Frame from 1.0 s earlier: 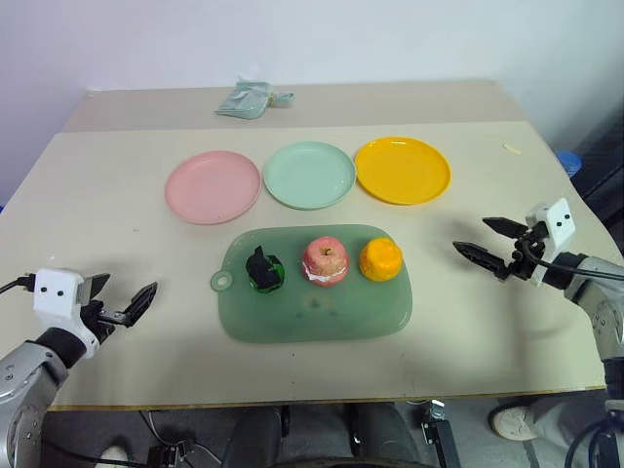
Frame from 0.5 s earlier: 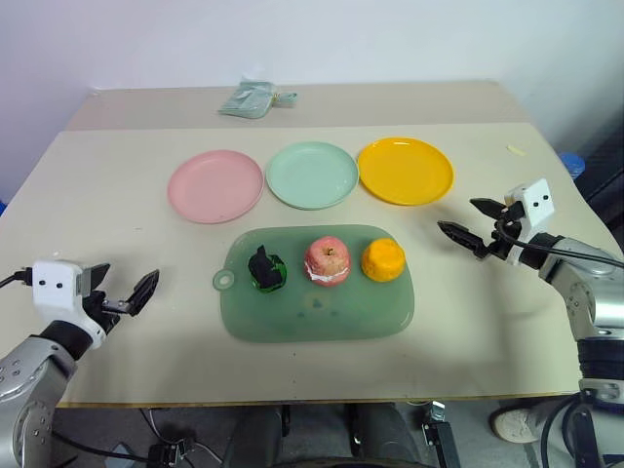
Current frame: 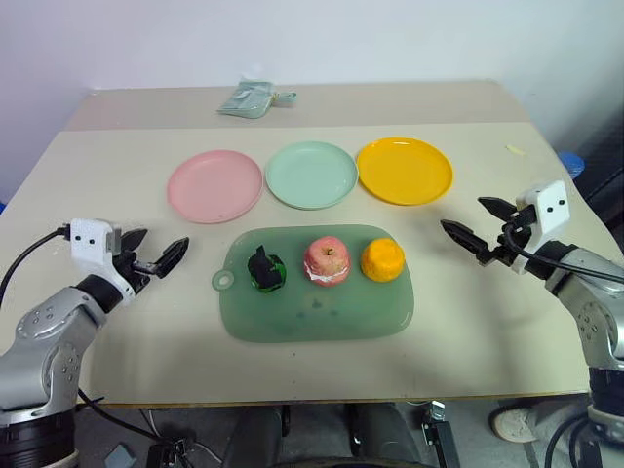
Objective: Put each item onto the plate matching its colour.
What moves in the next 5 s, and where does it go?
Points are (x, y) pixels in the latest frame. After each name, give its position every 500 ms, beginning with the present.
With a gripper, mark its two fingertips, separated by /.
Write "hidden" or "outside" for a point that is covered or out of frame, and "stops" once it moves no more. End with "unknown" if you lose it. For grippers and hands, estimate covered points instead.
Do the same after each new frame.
green and black toy fruit: (265, 271) (265, 271) (273, 240) (293, 163) (304, 170) stops
pinkish red apple: (326, 261) (326, 261) (326, 261) (326, 261) (326, 261) (330, 261) (288, 185) (213, 182) stops
orange fruit: (381, 259) (381, 259) (381, 259) (381, 259) (381, 259) (381, 259) (381, 259) (381, 259) (386, 241) (400, 198) (414, 172)
left gripper: (148, 229)/(189, 237) (246, 240)/(269, 273) (265, 232)/(280, 263) (285, 166)/(302, 182) (271, 145)/(302, 161) (326, 235)/(338, 277) (274, 169)/(297, 190) (200, 171)/(227, 173) (240, 191)/(270, 219) (275, 253)/(300, 290) (237, 246)/(270, 275)
right gripper: (440, 220)/(478, 198) (416, 270)/(441, 239) (412, 274)/(436, 242) (400, 268)/(425, 235) (389, 267)/(415, 235) (384, 273)/(409, 240) (387, 273)/(413, 242) (379, 257)/(406, 224) (364, 248)/(392, 220) (380, 199)/(409, 185) (407, 178)/(436, 168)

